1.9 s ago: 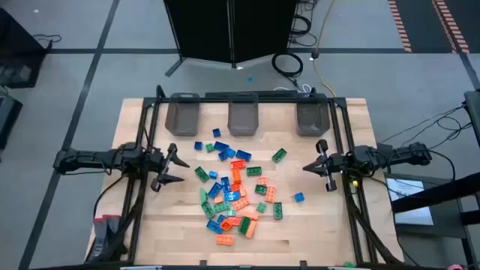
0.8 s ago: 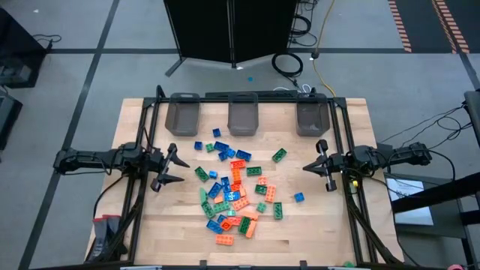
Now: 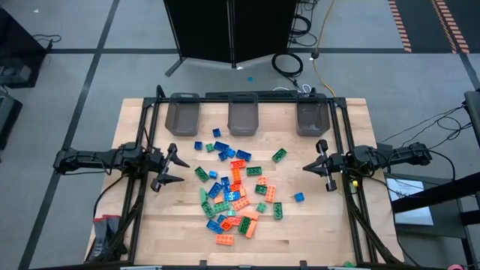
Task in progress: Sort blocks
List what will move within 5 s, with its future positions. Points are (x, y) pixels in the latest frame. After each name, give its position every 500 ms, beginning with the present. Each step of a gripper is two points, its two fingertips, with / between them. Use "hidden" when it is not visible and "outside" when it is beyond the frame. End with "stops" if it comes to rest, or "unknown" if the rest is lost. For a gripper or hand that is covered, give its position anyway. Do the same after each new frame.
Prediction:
robot's left gripper: (190, 169)/(185, 181) (190, 169)/(185, 181) (162, 151)/(154, 166) (142, 141)/(134, 157) (138, 140)/(127, 155) (137, 140)/(126, 155) (140, 126)/(131, 139) (150, 118)/(141, 126) (164, 114)/(160, 120) (183, 135)/(184, 140) (198, 158)/(202, 163)
robot's right gripper: (303, 169)/(303, 169) (303, 168)/(303, 168) (323, 139)/(323, 139) (330, 133)/(330, 133) (329, 134)/(329, 134) (329, 134)/(329, 134) (328, 134)/(328, 134) (325, 135)/(325, 135) (343, 123)/(342, 121) (322, 141)/(323, 132) (305, 139)/(311, 130)

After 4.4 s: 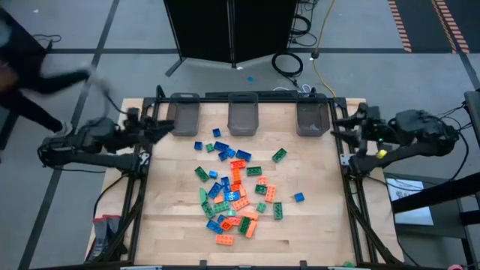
robot's left gripper: (177, 123)/(178, 128) (196, 159)/(200, 164) (200, 158)/(206, 163) (198, 154)/(204, 159) (196, 154)/(202, 159) stops
robot's right gripper: (327, 135)/(328, 126) (307, 143)/(311, 133) (294, 150)/(299, 140) (293, 187)/(294, 178) (298, 196)/(299, 185) (300, 205)/(300, 192) (300, 206)/(299, 191) (296, 200)/(296, 191) (291, 193)/(292, 187) (293, 143)/(296, 139) (308, 118)/(313, 116)

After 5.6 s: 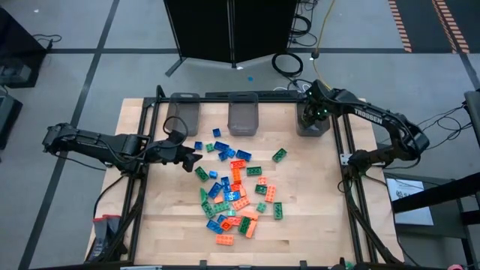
long blue brick: (243, 155) (243, 155) (243, 155) (243, 155) (243, 155) hidden hidden hidden hidden hidden (308, 122)
robot's right gripper: (306, 120)/(316, 115) (279, 108)/(287, 102) (246, 141)/(253, 131) (239, 158)/(242, 146) (238, 156)/(243, 143) (237, 159)/(243, 146) (246, 156)/(249, 150) (241, 157)/(243, 153) (287, 109)/(291, 104) (303, 115)/(308, 114) (295, 118)/(308, 113)

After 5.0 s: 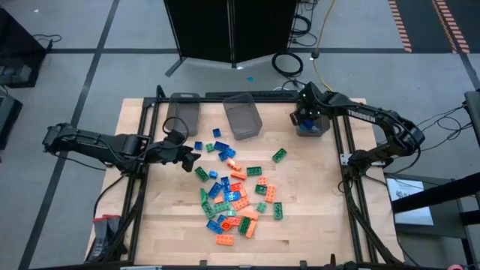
small blue brick: (223, 155) (223, 155) (223, 155) hidden hidden (222, 160) (222, 163) (221, 166) stops
robot's right gripper: (295, 118)/(308, 113) (268, 110)/(275, 103) (230, 146)/(235, 135) (219, 155)/(223, 143) (218, 150)/(223, 138) (217, 150)/(223, 138) (223, 154)/(226, 149) (214, 155)/(216, 150) (245, 119)/(247, 114) (300, 83)/(304, 79) (306, 108)/(311, 105)

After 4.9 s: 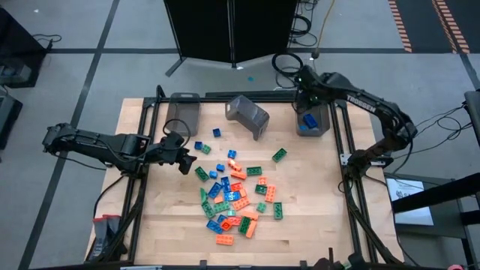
gray plastic bin: (247, 117) (247, 117) (247, 117) (247, 117) (247, 117) (248, 117) (249, 116) (246, 117) (243, 117) (237, 119) (229, 122)
small blue brick: (217, 133) (217, 133) (217, 133) (217, 133) hidden hidden hidden hidden (217, 133) (210, 133) (201, 133)
robot's left gripper: (189, 151)/(196, 158) (188, 151)/(196, 158) (193, 131)/(202, 138) (212, 113)/(221, 121) (234, 105)/(237, 116) (238, 107)/(238, 117) (243, 112)/(242, 116) (245, 106)/(245, 106) (235, 104)/(235, 104) (230, 108)/(230, 108) (230, 108)/(230, 108)
robot's right gripper: (306, 104)/(311, 101) (305, 111)/(314, 106) (298, 108)/(310, 101) (305, 88)/(317, 82) (309, 89)/(321, 81) (309, 89)/(321, 81) (306, 91)/(317, 84) stops

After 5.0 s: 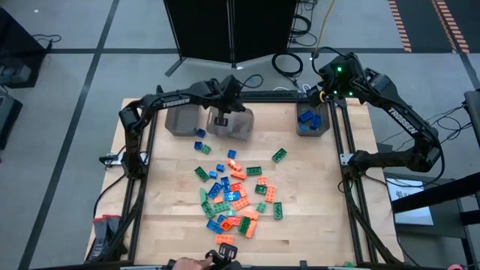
robot's left gripper: (230, 108)/(230, 108) (235, 103)/(235, 107) (238, 100)/(238, 106) (190, 113)/(190, 121) (190, 145)/(192, 151) (194, 150)/(197, 154) (194, 148)/(197, 153) (194, 148)/(197, 153) (194, 148)/(197, 153) stops
robot's right gripper: (306, 91)/(316, 85) (306, 92)/(316, 85) (296, 99)/(303, 90) (277, 150)/(277, 138) (245, 157)/(243, 143) (235, 160)/(234, 148) (237, 136)/(238, 135) (232, 140)/(232, 140) (238, 145)/(238, 145) (242, 133)/(242, 133) (240, 129)/(240, 129)

